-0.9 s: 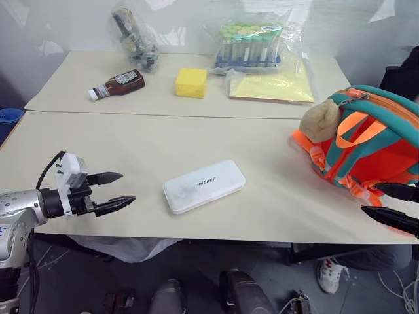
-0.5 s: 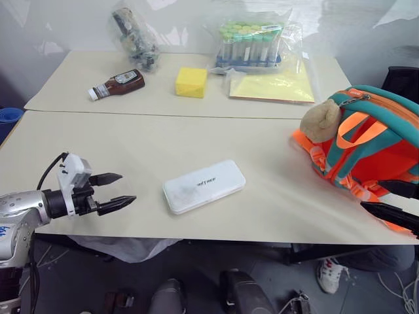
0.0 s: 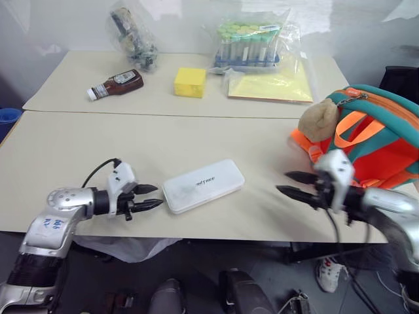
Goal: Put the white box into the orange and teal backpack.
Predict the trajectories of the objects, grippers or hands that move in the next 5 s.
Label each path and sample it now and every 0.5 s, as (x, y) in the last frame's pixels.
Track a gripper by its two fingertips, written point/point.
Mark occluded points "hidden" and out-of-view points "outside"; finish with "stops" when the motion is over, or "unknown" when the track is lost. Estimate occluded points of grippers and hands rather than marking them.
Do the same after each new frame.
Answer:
white box: (204, 186) (205, 184) (202, 180) (202, 179) (203, 176) (209, 165) (224, 140) (219, 116) (215, 91) (225, 94) (258, 115)
orange and teal backpack: (369, 143) (369, 143) (369, 143) (369, 143) (369, 143) (369, 142) (363, 143) (346, 154) (329, 166) (321, 173) (320, 170)
beige plush zipper charm: (320, 122) (320, 122) (320, 122) (320, 122) (320, 122) (319, 121) (312, 124) (296, 141) (280, 157) (276, 169) (278, 169)
left gripper: (158, 188)/(164, 201) (166, 184)/(167, 188) (156, 170)/(159, 177) (164, 173)/(169, 172) (180, 176)/(188, 171) (191, 169)/(198, 164) (202, 146)/(209, 141) (196, 125)/(203, 120) (191, 105)/(198, 98) (200, 108)/(206, 104) (245, 121)/(249, 129)
right gripper: (283, 173)/(276, 187) (251, 178)/(251, 183) (249, 178)/(249, 180) (248, 180)/(246, 181) (246, 181)/(245, 182) (282, 180)/(273, 183) (367, 174)/(336, 182) (346, 185)/(324, 190) (325, 196)/(313, 198) (318, 203)/(311, 202) (311, 199)/(304, 197)

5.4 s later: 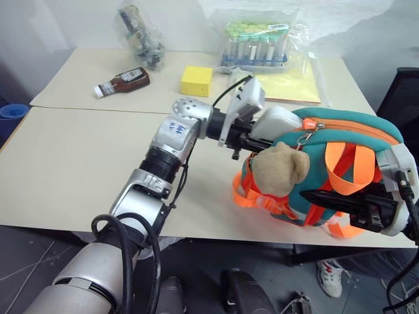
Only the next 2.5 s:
orange and teal backpack: (319, 167) (319, 165) (318, 163) (315, 163) (315, 161) (319, 157)
beige plush zipper charm: (279, 169) (274, 162) (273, 155) (242, 142) (225, 157) (229, 171)
left gripper: (282, 132)/(283, 148) (261, 122)/(253, 154) (266, 131)/(266, 154) (241, 128)/(242, 143) (226, 147)/(223, 159) (230, 164)/(228, 174)
right gripper: (306, 195)/(299, 193) (306, 193)/(299, 190) (306, 191)/(299, 188) (313, 192)/(306, 189) (320, 189)/(313, 187) (320, 183)/(314, 180)

